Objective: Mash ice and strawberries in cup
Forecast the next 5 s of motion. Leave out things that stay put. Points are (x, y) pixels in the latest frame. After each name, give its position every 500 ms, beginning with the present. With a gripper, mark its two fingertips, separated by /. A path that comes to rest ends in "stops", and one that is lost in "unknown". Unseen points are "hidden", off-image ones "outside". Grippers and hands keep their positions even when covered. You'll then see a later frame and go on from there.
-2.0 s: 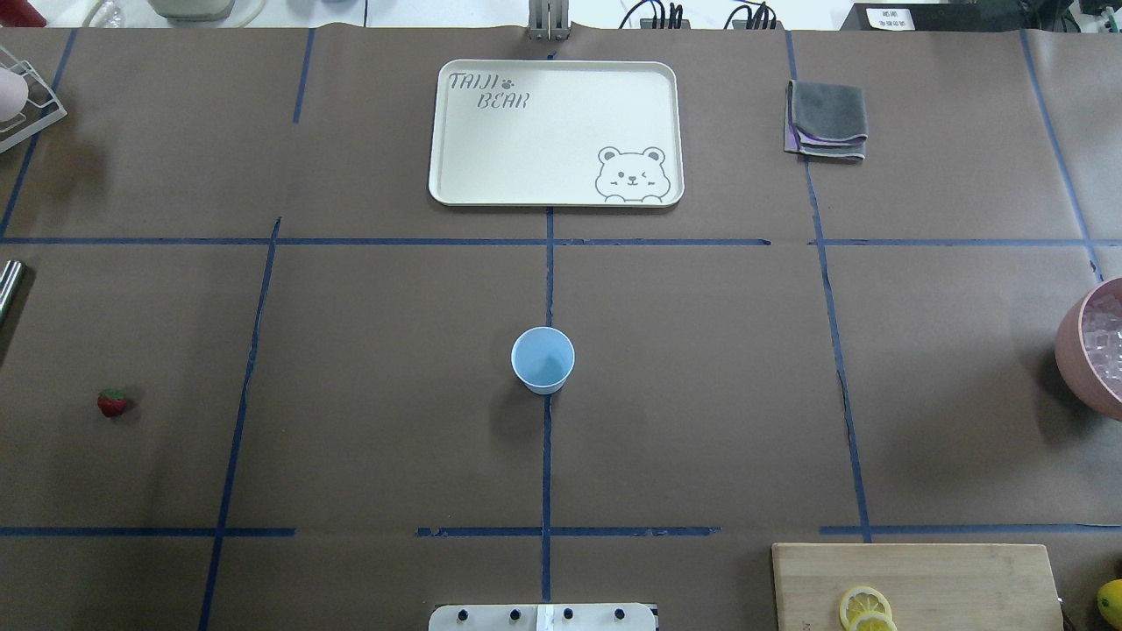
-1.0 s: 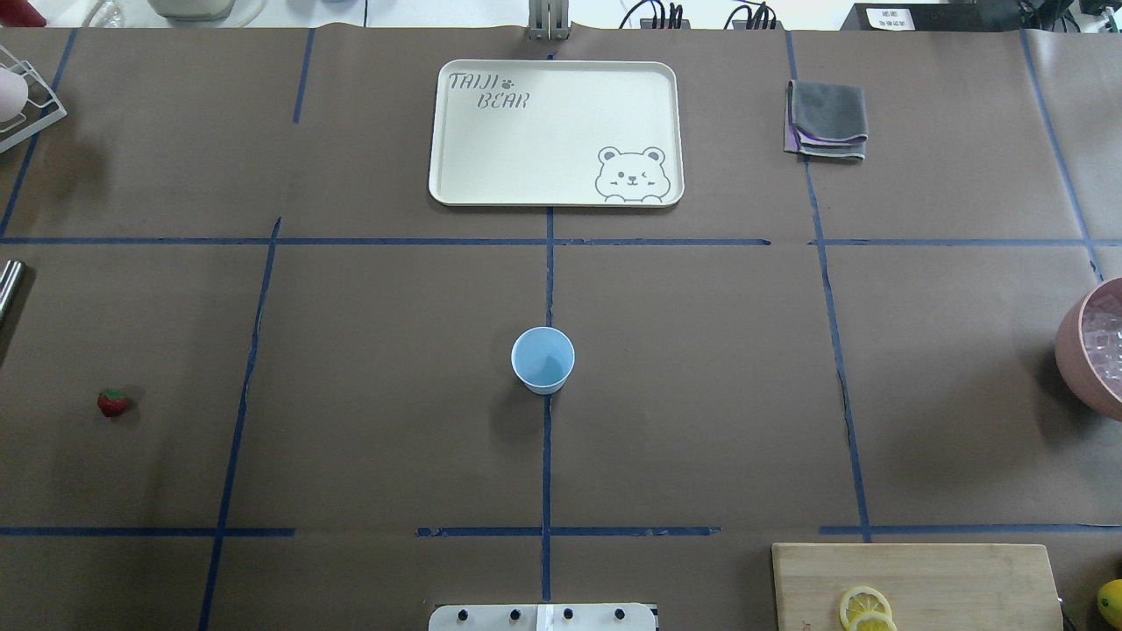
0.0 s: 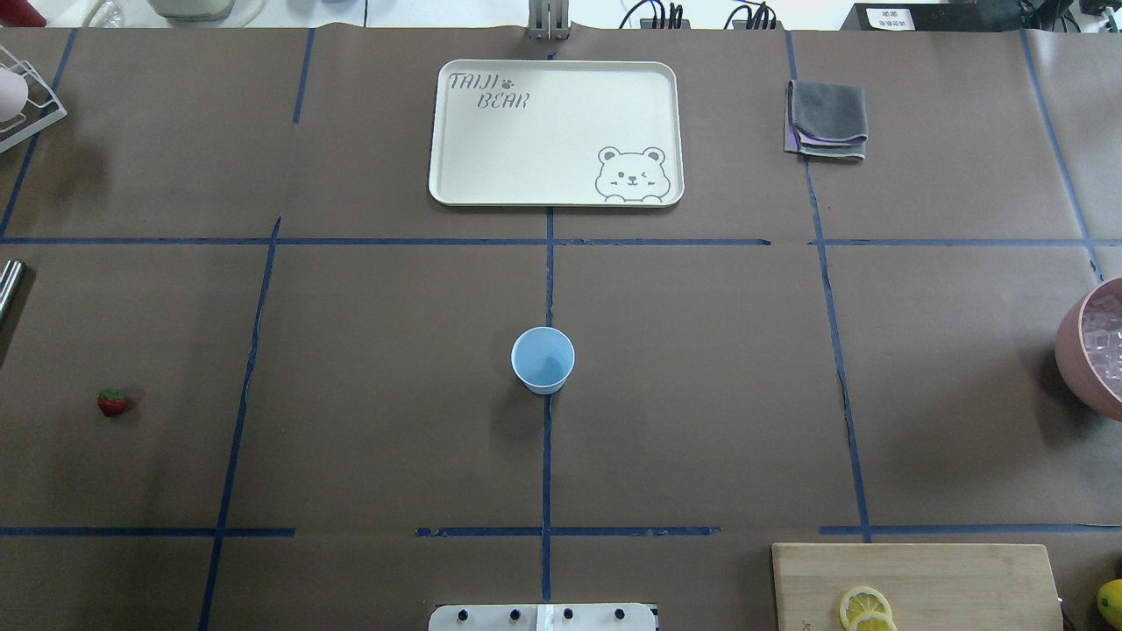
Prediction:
clear ice cube: hidden hidden hidden hidden hidden hidden hidden hidden (1111, 320) (1099, 265) (968, 247)
robot's right gripper: outside outside outside (1115, 297)/outside (1105, 318)/outside (1111, 335)/outside (1106, 344)/outside (1115, 340)/outside (1110, 312)/outside (1088, 255)/(1104, 252) (1004, 213)/(1021, 212)

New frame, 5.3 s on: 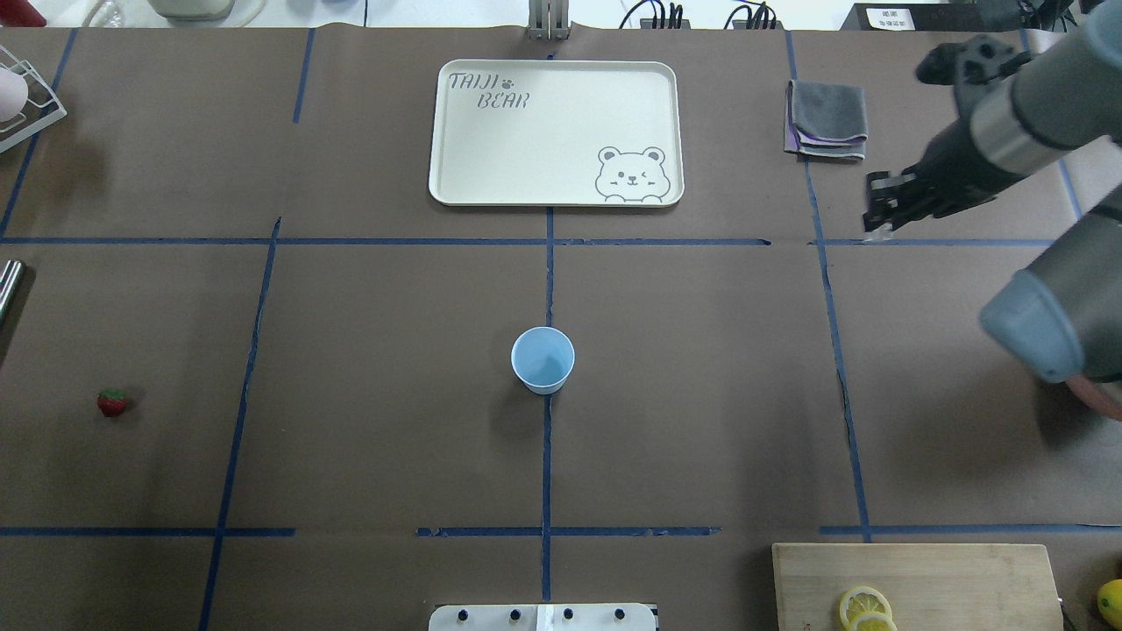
clear ice cube: (877, 235) (684, 280) (531, 323) hidden hidden hidden (533, 372) stops
robot's right gripper: (865, 228)/(882, 228) (654, 276)/(672, 275) (517, 314)/(534, 315) (521, 338)/(538, 338) (533, 343)/(550, 343) (515, 340)/(572, 342) (512, 343)/(583, 344) (597, 325)/(670, 317) (779, 275)/(852, 258) (961, 286)/(1025, 261) (1110, 321)/outside

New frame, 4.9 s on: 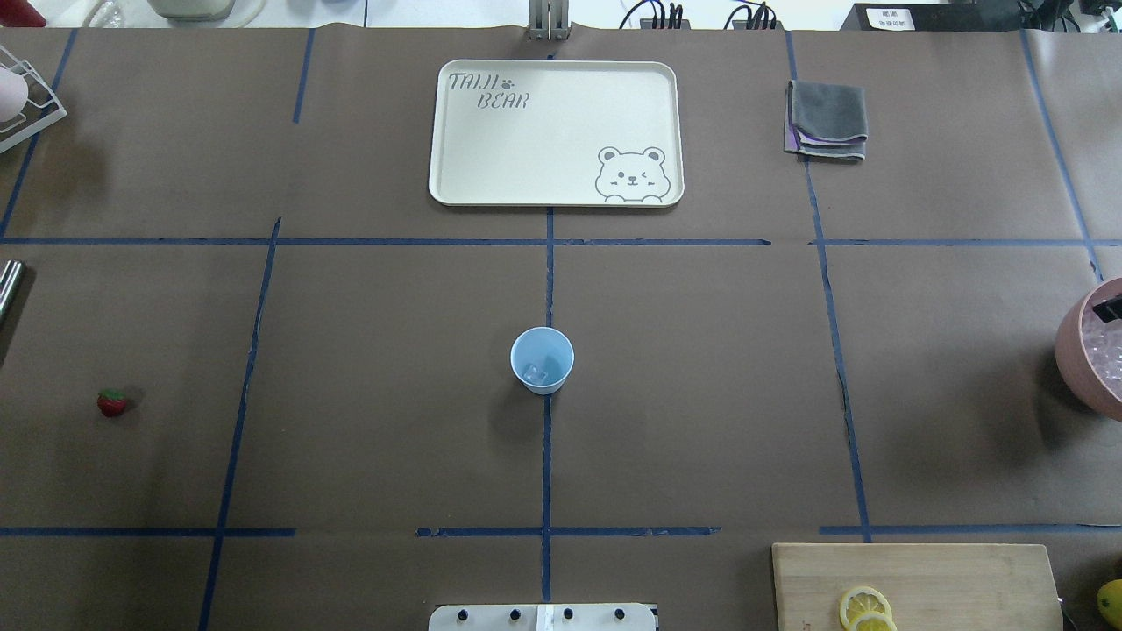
clear ice cube: hidden hidden hidden hidden hidden hidden hidden hidden hidden (1090, 286) (968, 246)
robot's right gripper: (1091, 315)/outside outside outside outside outside outside outside outside outside (1092, 284)/(1108, 280) (978, 234)/(995, 233)

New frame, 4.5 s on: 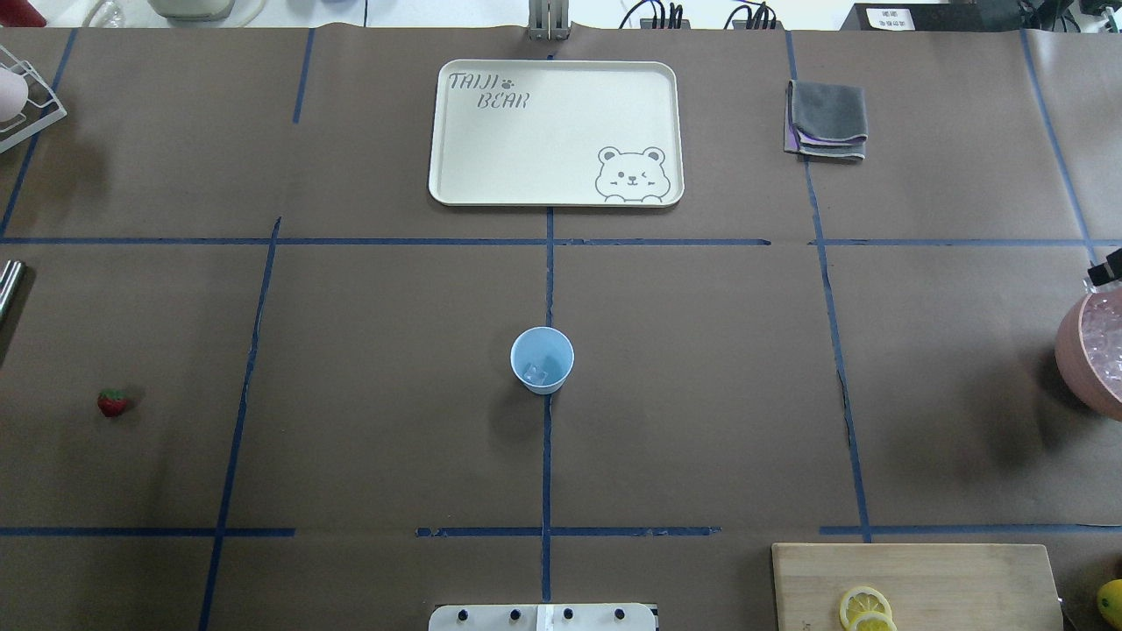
clear ice cube: (1090, 286) (967, 245) (764, 270) (606, 304) hidden hidden hidden hidden (540, 363) stops
robot's right gripper: (1092, 283)/(1107, 279) (977, 234)/(994, 233) (762, 265)/(779, 264) (591, 298)/(610, 298) (530, 338)/(549, 338) (527, 351)/(545, 351) (514, 357)/(560, 357) (519, 334)/(592, 332) (650, 235)/(721, 227) (859, 192)/(922, 172) (1043, 237)/(1096, 210)

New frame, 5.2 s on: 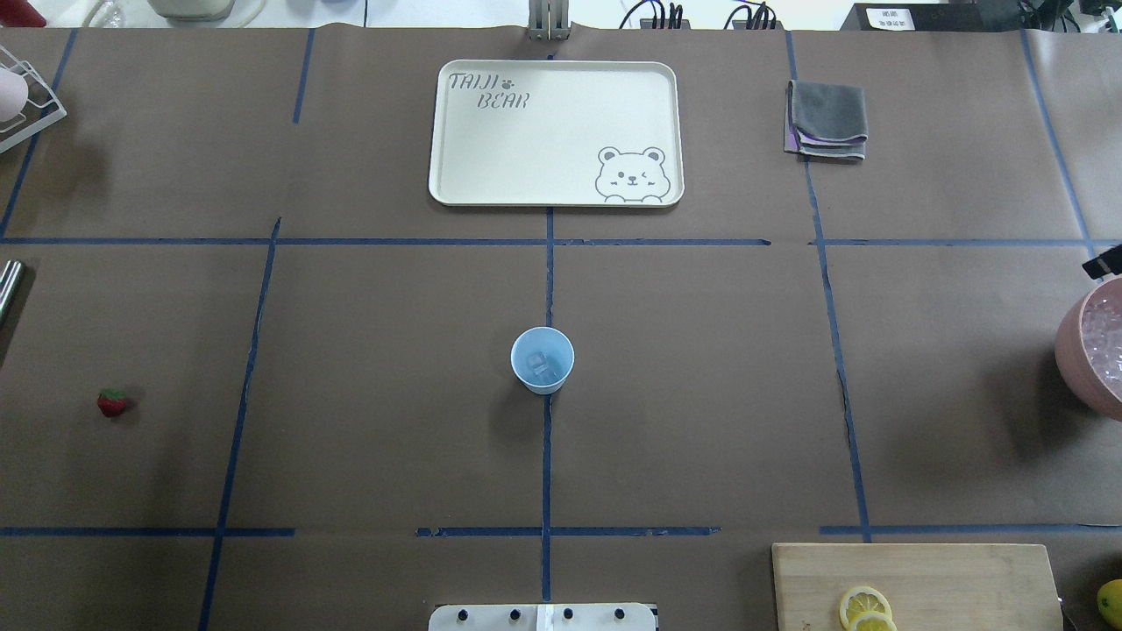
clear ice cube: hidden hidden hidden hidden hidden hidden hidden hidden (934, 209) (766, 236) (586, 275)
robot's right gripper: (1082, 270)/outside outside outside outside outside outside outside outside (958, 206)/(980, 204) (749, 221)/(774, 221) (562, 273)/(587, 276)

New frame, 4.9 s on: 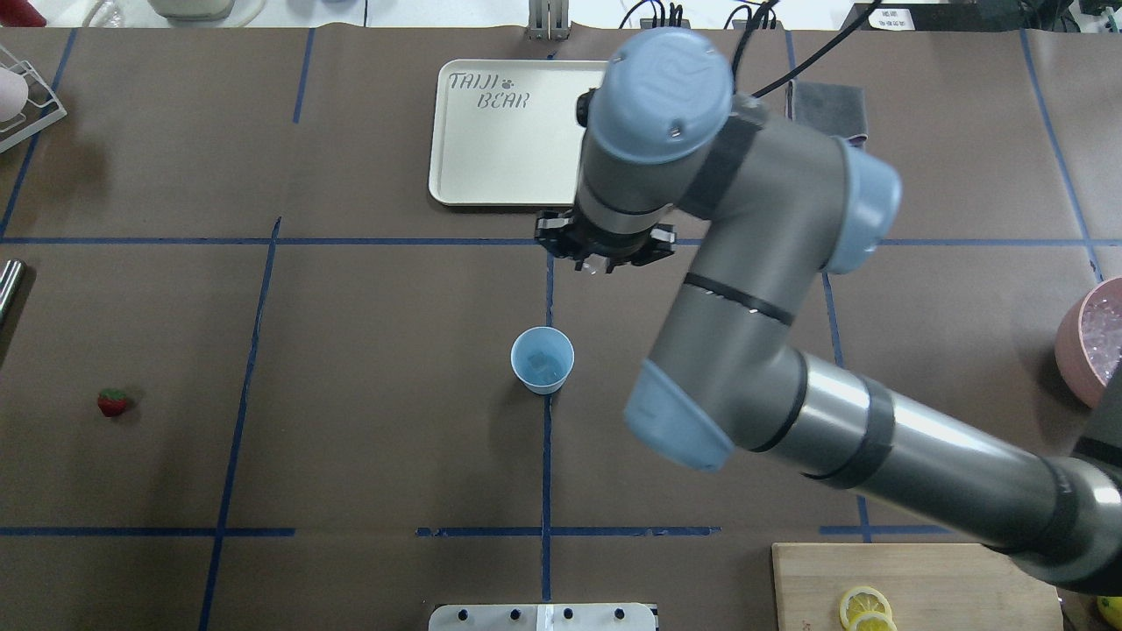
clear ice cube: (594, 265) (541, 333) hidden (545, 365) stops
robot's left gripper: outside outside outside outside outside outside outside outside outside outside outside/(27, 286)
robot's right gripper: (584, 266)/(609, 268) (515, 326)/(539, 328) (518, 347)/(549, 349) (502, 344)/(575, 349) (574, 257)/(647, 257) (815, 145)/(886, 132) (1103, 169)/outside outside outside stops

